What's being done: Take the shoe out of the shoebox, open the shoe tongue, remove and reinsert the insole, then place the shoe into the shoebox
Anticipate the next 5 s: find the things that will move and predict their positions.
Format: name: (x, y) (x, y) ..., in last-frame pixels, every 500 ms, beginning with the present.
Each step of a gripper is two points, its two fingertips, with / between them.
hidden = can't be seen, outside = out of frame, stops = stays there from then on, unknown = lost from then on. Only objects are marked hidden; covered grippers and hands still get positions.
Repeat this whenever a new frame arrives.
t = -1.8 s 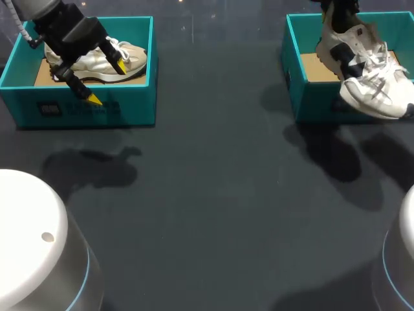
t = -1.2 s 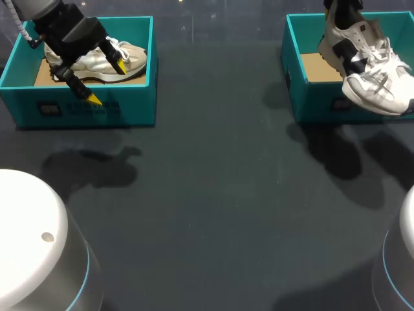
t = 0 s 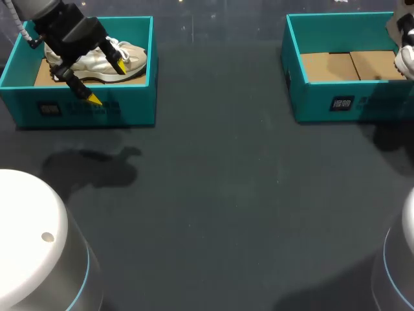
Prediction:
white and navy sneaker: (411, 43) (404, 52) (400, 54) (391, 44) (380, 32) (375, 35) (371, 37) (368, 42) (365, 47) (363, 57) (361, 65)
robot's right gripper: (407, 6)/(406, 2) outside outside outside outside outside outside outside outside outside outside

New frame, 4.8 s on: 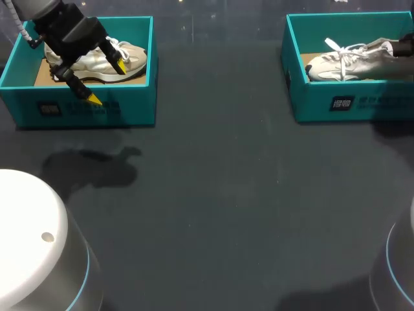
white and navy sneaker: (362, 64) (361, 68) (359, 74) (357, 79) stops
robot's right gripper: outside outside outside (407, 77)/(413, 76) (406, 80)/(412, 79) (406, 83)/(412, 82) (403, 83)/(410, 82) (401, 82)/(413, 80) (400, 84)/outside (396, 81)/outside (393, 69)/outside

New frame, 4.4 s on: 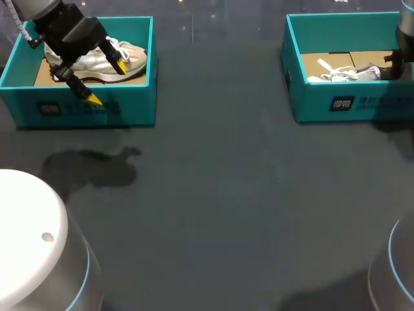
robot's left gripper: (121, 76)/(100, 103) (121, 76)/(100, 103) (121, 76)/(100, 103) (121, 76)/(100, 103) (121, 76)/(100, 103) (105, 59)/(77, 83) (93, 41)/(64, 62) (89, 49)/(56, 65) (62, 34)/(27, 43) (59, 31)/(25, 38) (58, 22)/(26, 25)
robot's right gripper: (397, 83)/outside (393, 73)/outside (395, 55)/outside (397, 44)/outside stops

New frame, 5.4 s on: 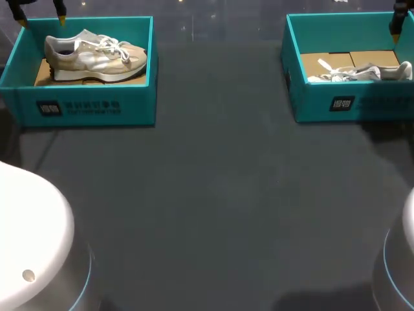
beige sneaker: (94, 59) (94, 59) (94, 59) (94, 59) (94, 59) (94, 59) (95, 57) (95, 55) (95, 52) (93, 45) (89, 35)
robot's left gripper: (60, 25)/(28, 27) (61, 35)/(31, 37) (62, 44)/(35, 44) (63, 50)/(39, 49) (63, 52)/(39, 52) (62, 56)/(41, 55) (63, 58)/(43, 57) (54, 58)/(49, 58) (52, 56)/(47, 56) (48, 49)/(44, 49) (46, 42)/(41, 42)

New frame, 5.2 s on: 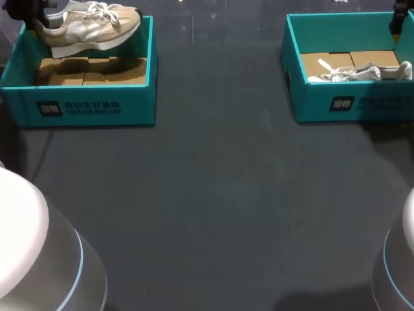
beige sneaker: (87, 30) (77, 17) (68, 4) (72, 2) (79, 4) (85, 6) (93, 14) (107, 34) (123, 58) (147, 94) (172, 131)
robot's left gripper: (43, 35)/(38, 35) (36, 18)/(31, 18) outside outside outside (36, 3)/(30, 2) (32, 12)/(26, 12) (51, 44)/(44, 43) (56, 55)/(50, 55) (68, 83)/(62, 81) (101, 126)/(95, 124)

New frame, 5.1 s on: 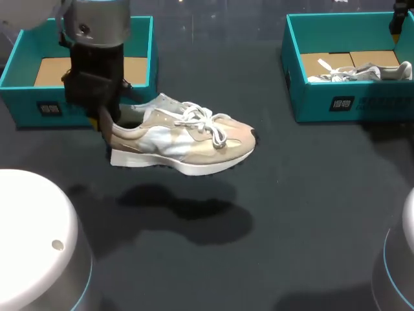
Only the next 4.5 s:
beige sneaker: (177, 138) (185, 142) (197, 151) (213, 166) (222, 176) (231, 187) (234, 192) (236, 194) stops
robot's left gripper: (108, 131)/(101, 130) (111, 131)/(105, 130) (131, 148)/(125, 146) (151, 163)/(145, 161) (157, 169)/(151, 168) (166, 181)/(160, 180) (172, 185)/(166, 184) (176, 188)/(170, 187) stops

